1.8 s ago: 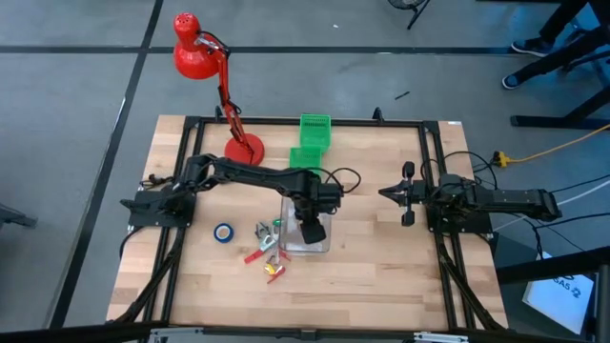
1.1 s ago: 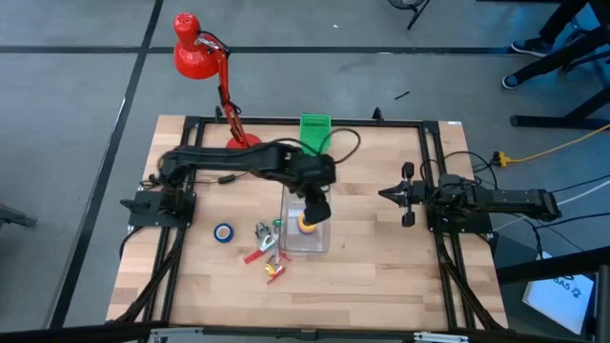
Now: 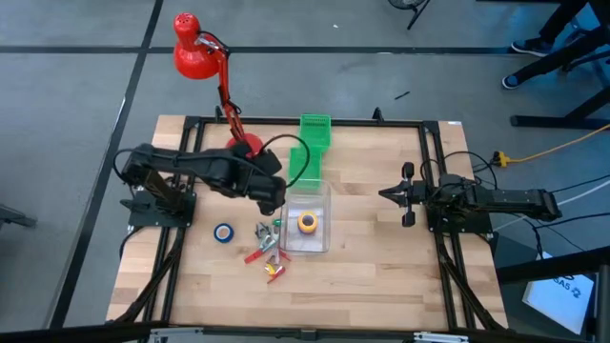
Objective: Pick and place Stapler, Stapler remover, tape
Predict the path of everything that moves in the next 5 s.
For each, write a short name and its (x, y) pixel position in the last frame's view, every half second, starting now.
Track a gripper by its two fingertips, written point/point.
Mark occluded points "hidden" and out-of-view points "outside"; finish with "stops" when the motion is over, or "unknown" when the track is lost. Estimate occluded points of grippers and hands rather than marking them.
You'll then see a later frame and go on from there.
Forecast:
blue tape roll: (223, 232) (223, 232) (223, 232) (223, 232) (223, 232) (223, 232) (223, 232) (231, 214) (240, 191) (252, 168) (266, 145)
robot's left gripper: (265, 170)/(268, 175) (247, 183)/(251, 187) (244, 207)/(247, 210) (220, 232)/(226, 236) (223, 233)/(231, 238) (226, 238)/(232, 242) (228, 239)/(230, 240) (240, 228)/(242, 229) (247, 201)/(249, 202) (261, 168)/(263, 169) (274, 146)/(275, 146)

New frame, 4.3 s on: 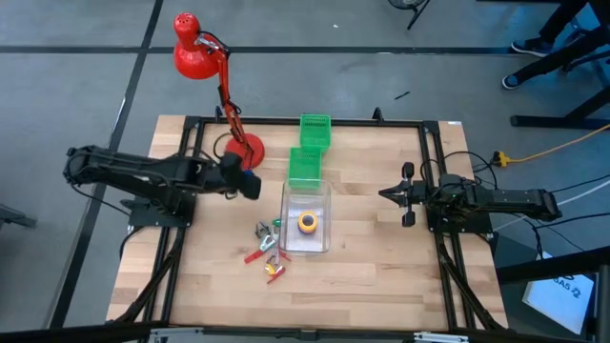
blue tape roll: (246, 177) (260, 154) (267, 146) (279, 148) hidden hidden hidden hidden hidden hidden hidden
robot's left gripper: (254, 181)/(256, 182) (272, 149)/(274, 150) (274, 146)/(275, 147) (286, 150)/(287, 151) (309, 167)/(310, 168) (317, 198)/(318, 200) (316, 217)/(317, 218) (312, 225)/(313, 227) stops

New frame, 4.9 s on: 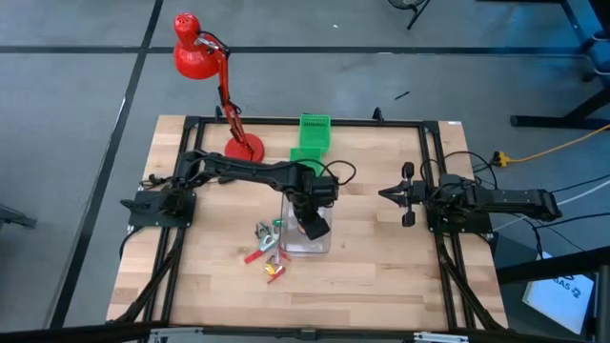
blue tape roll: hidden hidden hidden (308, 221) (308, 221) (308, 221) (308, 221) (324, 232) (337, 242) (345, 247) (354, 252)
yellow tape roll: (307, 223) hidden hidden (307, 224) (307, 224) (307, 224) (307, 224) (323, 234) (335, 243) (342, 249) (351, 254)
clear plastic container: (307, 218) (307, 218) (307, 218) (307, 218) (307, 218) (307, 218) (307, 218) (323, 228) (335, 237) (343, 244) (351, 250)
robot's left gripper: (310, 226)/(312, 229) (310, 224)/(312, 229) (310, 211)/(311, 214) (287, 189)/(288, 192) (263, 207)/(263, 207) (276, 211)/(276, 211) (284, 199)/(284, 199) (307, 212)/(307, 212) (312, 230)/(312, 231) (321, 240)/(321, 240) (326, 239)/(326, 239)

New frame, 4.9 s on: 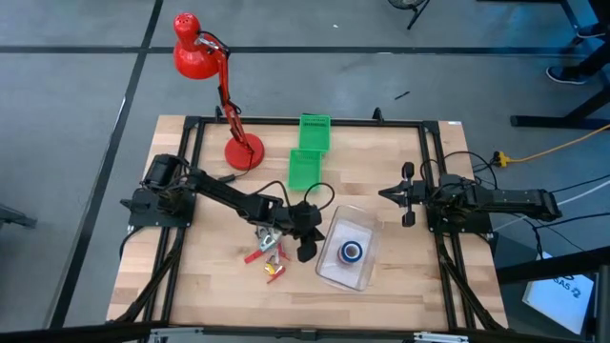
blue tape roll: (352, 252) (363, 256) (374, 261) (380, 264) stops
yellow tape roll: (349, 253) (359, 258) (370, 262) (376, 265) stops
clear plastic container: (349, 249) (361, 253) (373, 258) (380, 261) stops
robot's left gripper: (325, 239)/(325, 239) (347, 242)/(347, 242) (361, 234)/(361, 234) (355, 221)/(355, 221) (316, 196)/(316, 196) (296, 198)/(296, 198) (265, 210)/(265, 211) (259, 204)/(259, 204) (259, 196)/(260, 197) (258, 196)/(261, 197) (264, 194)/(272, 196)

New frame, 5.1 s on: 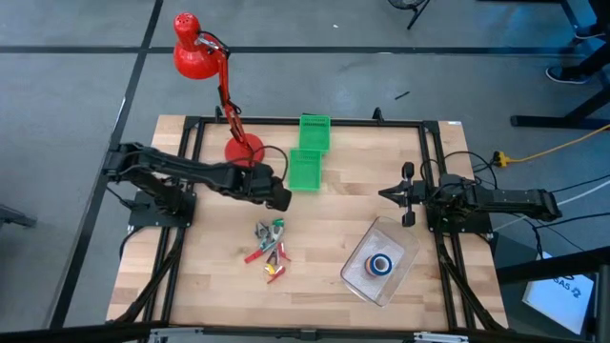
robot's left gripper: (270, 194)/(278, 197) (273, 203)/(281, 205) (275, 219)/(282, 223) (277, 219)/(280, 226) (277, 217)/(278, 226) (279, 215)/(281, 227) (279, 218)/(280, 225) (288, 220)/(288, 220) (302, 196)/(302, 196) (302, 156)/(302, 156) (306, 165)/(306, 165)

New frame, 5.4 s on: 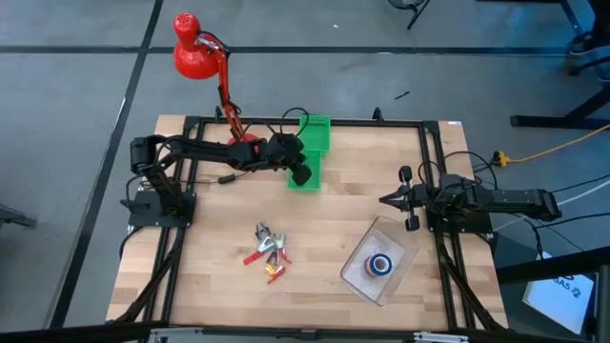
robot's left gripper: (305, 158)/(307, 159) (307, 152)/(311, 158) (287, 171)/(291, 175) (283, 208)/(285, 211) (278, 245)/(279, 249) (267, 275)/(267, 279) (249, 275)/(250, 279) (247, 266)/(251, 273) (254, 256)/(258, 263) (251, 257)/(255, 264) (248, 255)/(253, 267)

